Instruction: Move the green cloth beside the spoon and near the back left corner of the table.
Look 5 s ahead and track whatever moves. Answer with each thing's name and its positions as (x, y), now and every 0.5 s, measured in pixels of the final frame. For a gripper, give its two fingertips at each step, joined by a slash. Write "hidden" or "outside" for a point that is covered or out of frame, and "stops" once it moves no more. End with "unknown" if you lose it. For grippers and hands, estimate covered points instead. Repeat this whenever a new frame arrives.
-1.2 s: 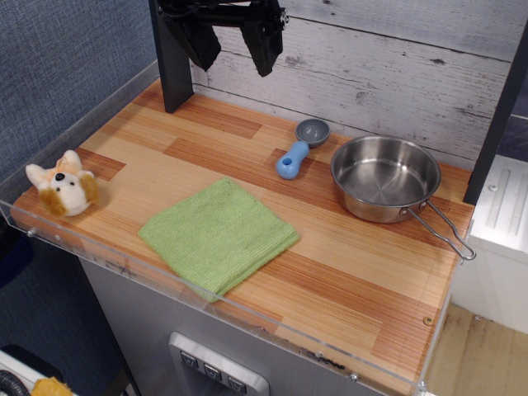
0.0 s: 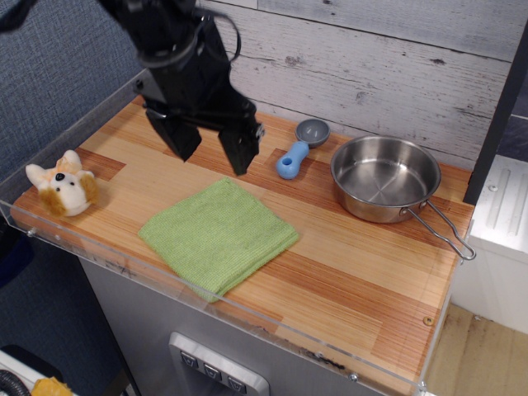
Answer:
green cloth: (218, 238) (218, 238) (218, 238) (218, 238) (218, 238) (208, 217) (199, 197) (189, 177) (193, 158) (195, 150) (198, 144)
black robot gripper: (185, 160)/(240, 175) (185, 183)/(238, 200) (186, 207)/(237, 226) (193, 219)/(243, 239) (207, 224)/(255, 245) (198, 204)/(245, 223) (189, 185)/(236, 201) (180, 166)/(226, 179) (185, 147)/(229, 158) (186, 139)/(230, 150) (187, 121)/(232, 130)

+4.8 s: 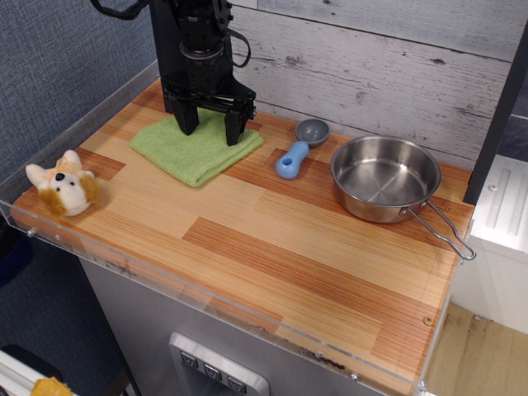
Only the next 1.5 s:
green cloth: (196, 145) (202, 143) (207, 141) (212, 139)
black robot gripper: (187, 134)/(231, 145) (187, 100)/(235, 108) (186, 65)/(238, 71) (186, 30)/(242, 34)

